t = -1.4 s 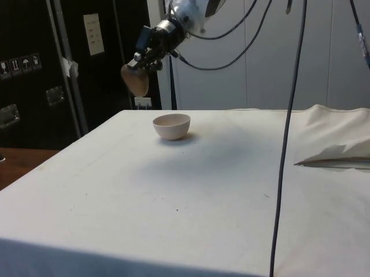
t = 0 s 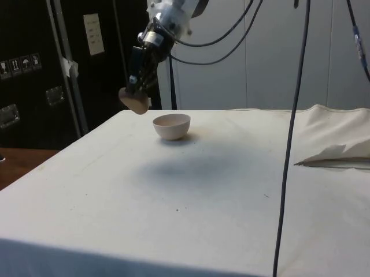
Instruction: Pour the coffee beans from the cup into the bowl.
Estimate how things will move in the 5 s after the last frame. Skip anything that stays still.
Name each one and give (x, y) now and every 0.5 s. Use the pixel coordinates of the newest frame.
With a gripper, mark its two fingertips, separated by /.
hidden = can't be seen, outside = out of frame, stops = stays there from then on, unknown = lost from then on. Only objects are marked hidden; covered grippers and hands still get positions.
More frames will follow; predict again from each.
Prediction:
small brown cup: (134, 100) (138, 104) (141, 109) (141, 114) (142, 120) (142, 125) (143, 130) (144, 136) (145, 141) (150, 146) (154, 154)
robot gripper: (130, 92)/(136, 91) (134, 99)/(140, 97) (136, 106)/(142, 102) (137, 112)/(142, 108) (138, 118)/(143, 114) (139, 125)/(143, 120) (140, 132)/(143, 125) (141, 138)/(143, 131) (143, 144)/(145, 137) (148, 150)/(150, 142) (151, 158)/(153, 149)

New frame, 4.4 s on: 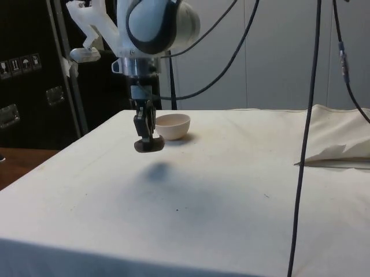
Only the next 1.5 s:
small brown cup: (149, 144) (153, 153) (155, 157) (157, 162)
robot gripper: (147, 148)/(149, 140) (151, 158)/(153, 149) (150, 160)/(152, 148) (148, 162)/(152, 147)

